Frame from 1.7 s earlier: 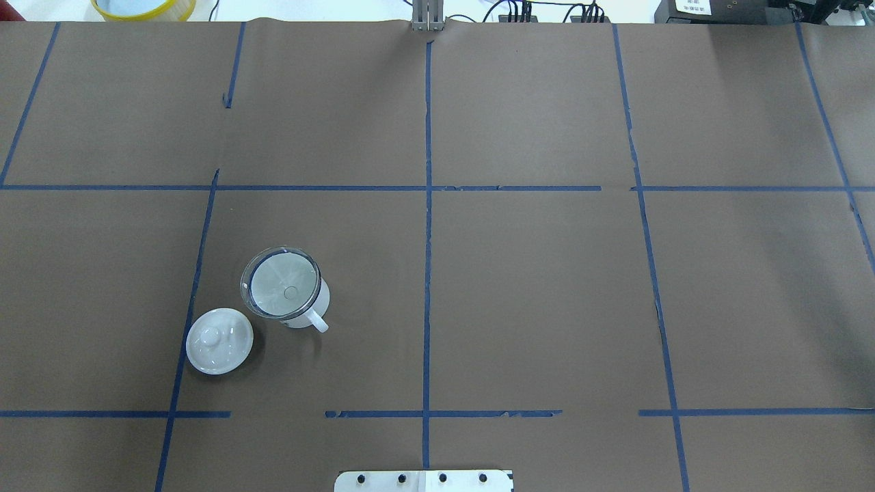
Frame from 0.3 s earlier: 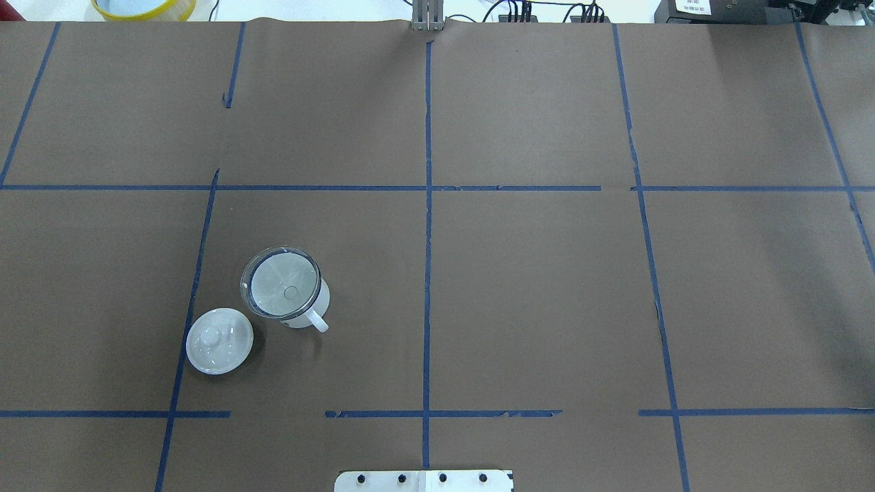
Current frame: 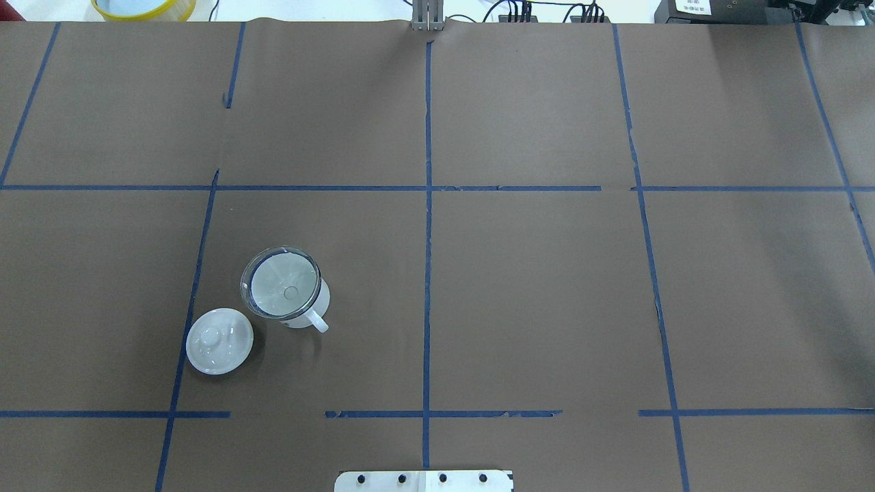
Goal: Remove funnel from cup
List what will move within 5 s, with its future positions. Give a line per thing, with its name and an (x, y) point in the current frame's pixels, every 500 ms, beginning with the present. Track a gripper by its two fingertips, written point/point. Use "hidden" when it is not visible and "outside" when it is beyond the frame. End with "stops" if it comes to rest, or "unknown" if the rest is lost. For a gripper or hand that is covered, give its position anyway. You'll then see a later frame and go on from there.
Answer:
clear glass funnel: (282, 284) (282, 284) (282, 284) (282, 284) (282, 284) (282, 284) (282, 284) (282, 284) (282, 284) (266, 256) (249, 224)
robot's left gripper: outside outside/(24, 133) (177, 182)/(235, 174) (267, 242)/(324, 232) (296, 265)/(342, 256) (300, 268)/(333, 261) (300, 275)/(334, 269) (301, 280)/(334, 274) (302, 280)/(331, 275) (311, 279)/(317, 278) (296, 268)/(298, 267)

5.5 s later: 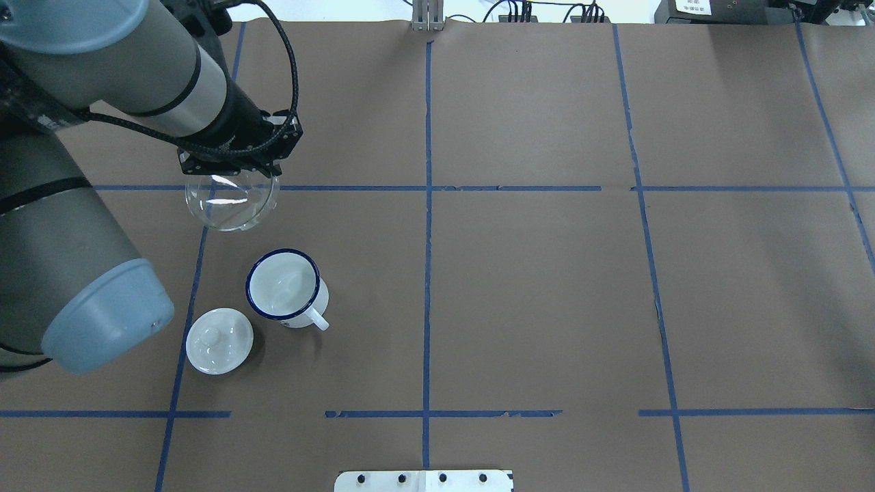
clear glass funnel: (231, 193) (250, 156) (269, 120) (282, 105) (286, 119) stops
robot's left gripper: (274, 173)/(277, 172) (283, 74)/(284, 72) (282, 55)/(282, 53) (288, 80)/(289, 78) (293, 93)/(294, 90) (290, 94)/(308, 60) (234, 113)/(275, 78) (189, 187)/(250, 175) (178, 294)/(239, 287) (173, 323)/(229, 318) (180, 337)/(232, 333)

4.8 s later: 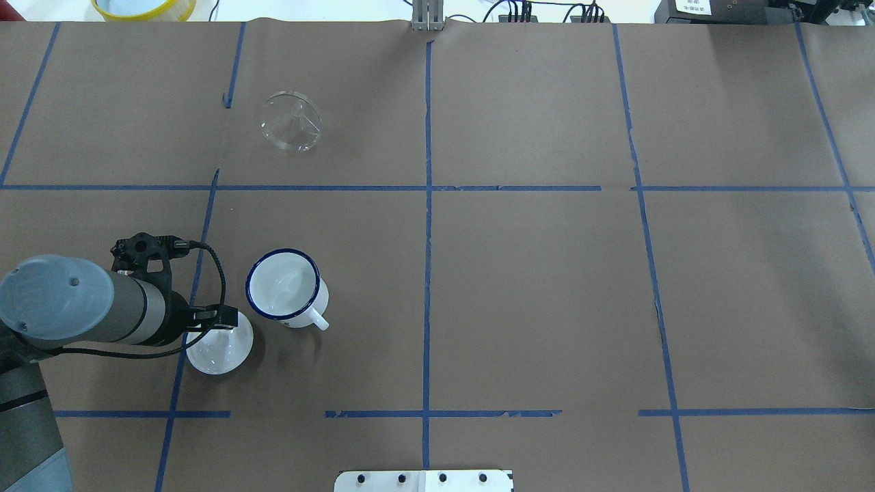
white lid with knob: (219, 340) (219, 340) (219, 340) (219, 340) (216, 337) (206, 323) (196, 309) (228, 289) (262, 274) (275, 272) (278, 272)
robot's left gripper: (176, 328)/(229, 324) (187, 341)/(236, 338) (197, 340)/(240, 337) (193, 340)/(235, 337) (197, 339)/(231, 337) (208, 334)/(228, 333) (181, 309)/(203, 307) (188, 289)/(212, 287) (247, 270)/(270, 268) (260, 266)/(283, 265) (261, 267)/(284, 265)

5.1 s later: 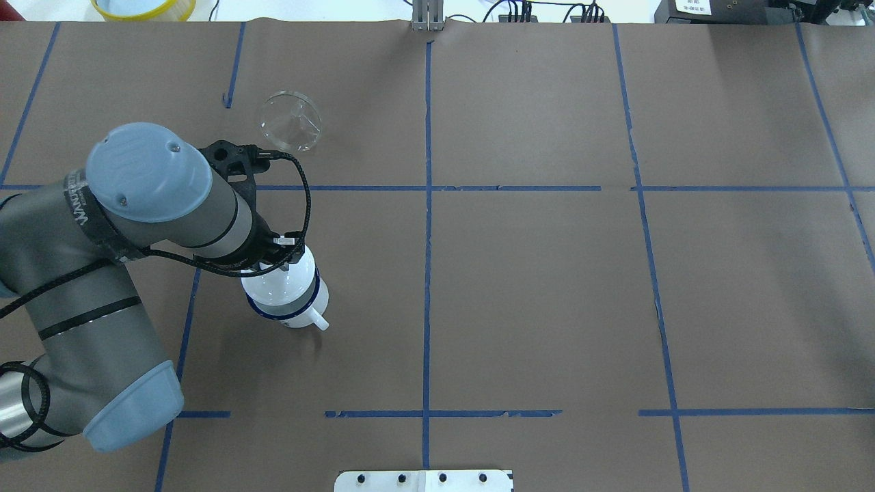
robot's left gripper: (261, 267)/(284, 265) (262, 271)/(285, 269) (266, 281)/(289, 280) (266, 284)/(288, 282) (250, 283)/(299, 280) (228, 269)/(289, 269) (93, 205)/(149, 215) outside outside outside outside

